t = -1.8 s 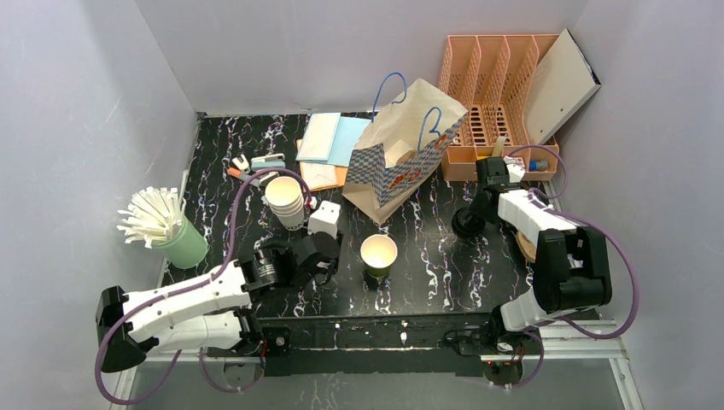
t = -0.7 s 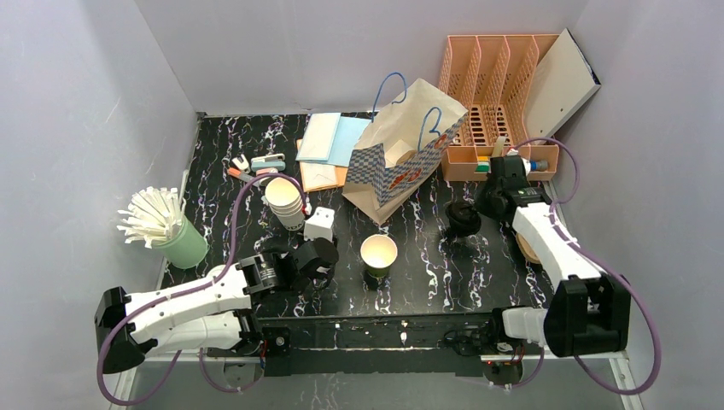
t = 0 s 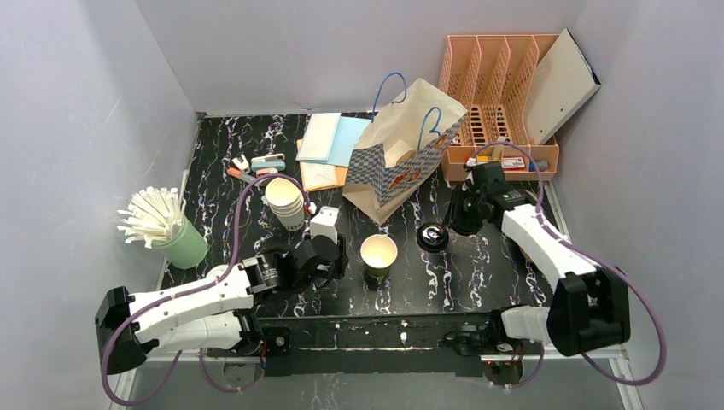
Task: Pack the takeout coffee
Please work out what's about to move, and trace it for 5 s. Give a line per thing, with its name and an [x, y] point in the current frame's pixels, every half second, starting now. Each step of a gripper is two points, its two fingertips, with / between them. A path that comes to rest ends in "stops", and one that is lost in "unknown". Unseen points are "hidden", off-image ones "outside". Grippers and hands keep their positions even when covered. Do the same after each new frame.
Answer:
black plastic cup lid: [432, 237] [432, 237] [431, 235] [429, 228] [410, 235] [393, 245] [385, 249] [378, 252] stops
robot's left gripper: [336, 254]/[347, 257] [333, 253]/[344, 255] [333, 253]/[343, 255] [331, 252]/[342, 254] [340, 243]/[350, 246] [349, 234]/[358, 234] [347, 236]/[355, 236] stops
robot's right gripper: [443, 223]/[449, 224] [435, 240]/[444, 243] [443, 238]/[448, 240] [444, 228]/[447, 229] [424, 230]/[426, 230] [400, 245]/[402, 244] [393, 241]/[395, 240] [389, 244]/[391, 243] [381, 245]/[397, 237] [367, 251]/[397, 234] [363, 253]/[392, 237]

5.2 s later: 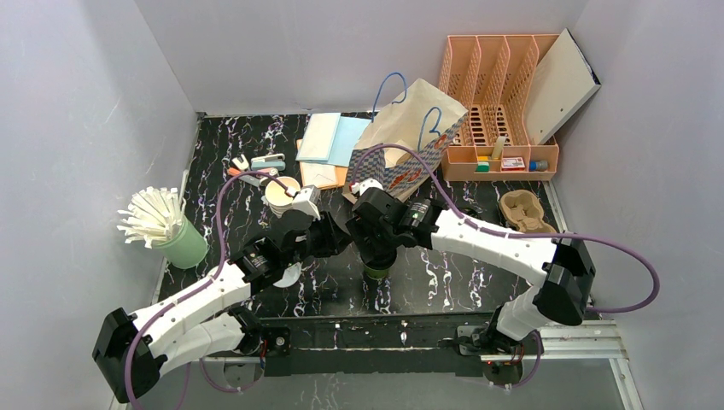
robot's left gripper: [343, 237]/[351, 236] [342, 238]/[350, 237] [347, 246]/[355, 245] [352, 249]/[359, 248] [353, 247]/[362, 245] [357, 247]/[363, 246] [359, 246]/[364, 245] [361, 246]/[365, 245] [362, 245]/[365, 245] [362, 246]/[365, 246] [353, 245]/[359, 245]

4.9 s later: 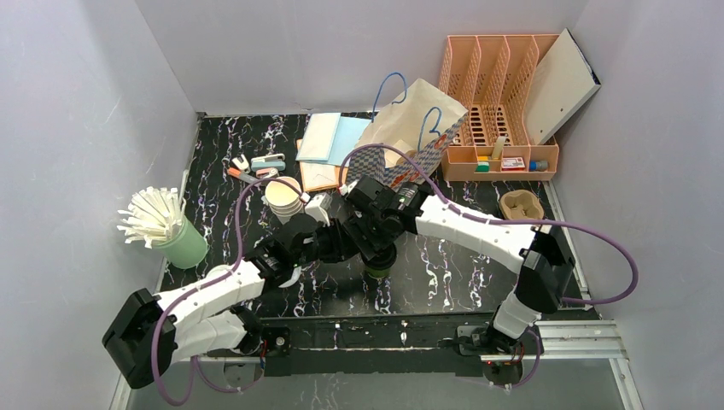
robot's left gripper: [355, 246]/[360, 246] [345, 238]/[352, 237] [345, 238]/[352, 237] [352, 241]/[358, 241] [357, 238]/[363, 238] [361, 240]/[365, 240] [360, 240]/[365, 239] [351, 232]/[356, 232] [338, 232]/[346, 232] [343, 236]/[349, 236] [348, 240]/[352, 240]
robot's right gripper: [365, 256]/[385, 240] [366, 260]/[384, 243] [365, 261]/[389, 240] [389, 249]/[411, 241] [403, 258]/[406, 258] [395, 263]/[396, 263] [393, 262]/[395, 262] [389, 256]/[392, 256] [385, 232]/[390, 232] [388, 227]/[397, 227] [387, 243]/[391, 244]

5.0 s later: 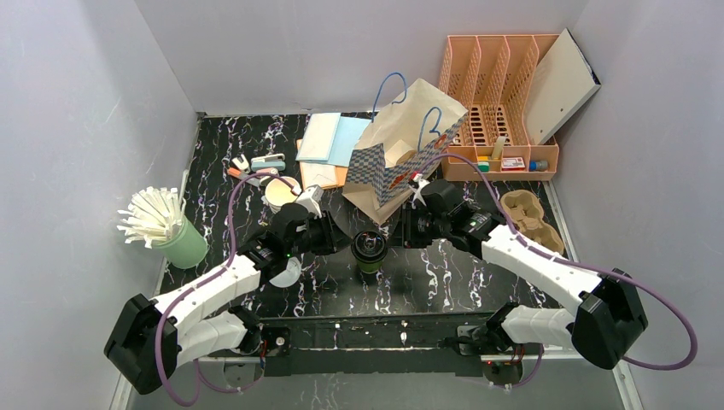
green paper coffee cup: [369, 251] [369, 251] [368, 251] [368, 250] [368, 249] [368, 249] [368, 248] [371, 257] [375, 273] [378, 289] [373, 289]
black plastic cup lid: [369, 246] [369, 246] [368, 245] [368, 244] [368, 244] [368, 243] [367, 242] [361, 253] [356, 276] [359, 295] [355, 296]
robot's left gripper: [347, 240]/[352, 240] [350, 239]/[353, 239] [351, 238]/[353, 238] [352, 236]/[353, 236] [353, 234]/[354, 234] [353, 235]/[354, 235] [355, 233]/[356, 233] [350, 240]/[351, 239] [342, 256]/[344, 256] [341, 252]/[347, 252] [336, 271]/[351, 269]
robot's right gripper: [387, 243]/[391, 244] [386, 247]/[388, 247] [386, 247]/[386, 247] [385, 248]/[385, 248] [385, 250]/[385, 250] [384, 250]/[384, 250] [383, 252]/[383, 252] [388, 251]/[388, 251] [384, 240]/[385, 240] [383, 261]/[407, 258] [381, 293]/[409, 295]

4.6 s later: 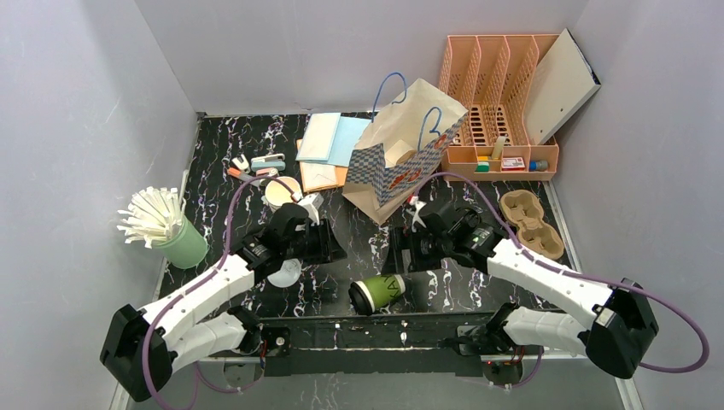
green paper coffee cup: [379, 292] [371, 287] [367, 282] [369, 278] [370, 274] [368, 272] [362, 262] [354, 249] stops
black plastic cup lid: [360, 298] [353, 295] [351, 292] [355, 290] [356, 288] [356, 289] [348, 274] [338, 256] stops
robot's left gripper: [338, 256]/[347, 255] [337, 276]/[352, 274] [331, 272]/[346, 269] [333, 275]/[348, 273] [342, 282]/[347, 281] [346, 290]/[350, 289] [353, 277]/[359, 276] [350, 262]/[358, 262] [329, 254]/[345, 252] [314, 246]/[330, 242] [307, 250]/[323, 245]
robot's right gripper: [382, 272]/[407, 269] [377, 293]/[405, 296] [364, 263]/[389, 272] [368, 255]/[396, 260] [381, 249]/[393, 247] [381, 252]/[386, 251] [383, 254]/[387, 254] [382, 245]/[389, 244] [361, 245]/[375, 227] [355, 266]/[350, 232] [356, 262]/[344, 233]

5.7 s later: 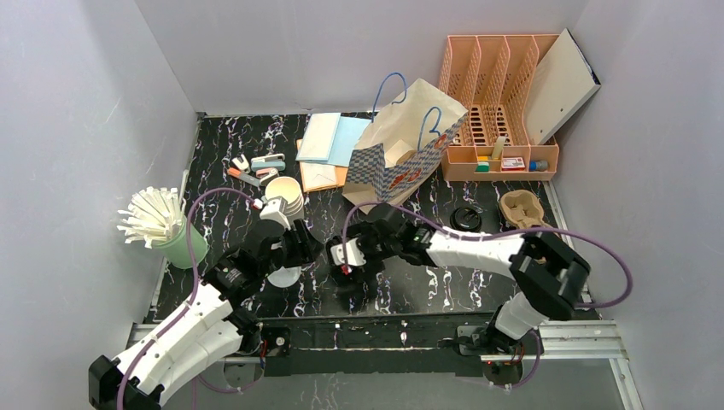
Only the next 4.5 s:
green paper coffee cup: [350, 249] [355, 251] [358, 250] [359, 251] [359, 253] [362, 255] [370, 256] [373, 259] stops
black plastic cup lid: [337, 251] [344, 247] [349, 244] [350, 245] [350, 247] [350, 251] [354, 253] stops
robot's left gripper: [304, 247]/[321, 244] [317, 245]/[332, 243] [325, 244]/[337, 240] [335, 240]/[344, 238] [338, 237]/[343, 237] [341, 237]/[346, 237] [346, 241]/[351, 241] [336, 241]/[343, 241] [328, 237]/[337, 237] [321, 240]/[331, 239]
robot's right gripper: [357, 265]/[348, 237] [352, 267]/[356, 237] [349, 263]/[358, 234] [349, 264]/[358, 236] [349, 266]/[359, 237] [346, 265]/[356, 234] [354, 265]/[364, 237] [357, 259]/[368, 228] [369, 275]/[378, 246] [373, 277]/[382, 250]

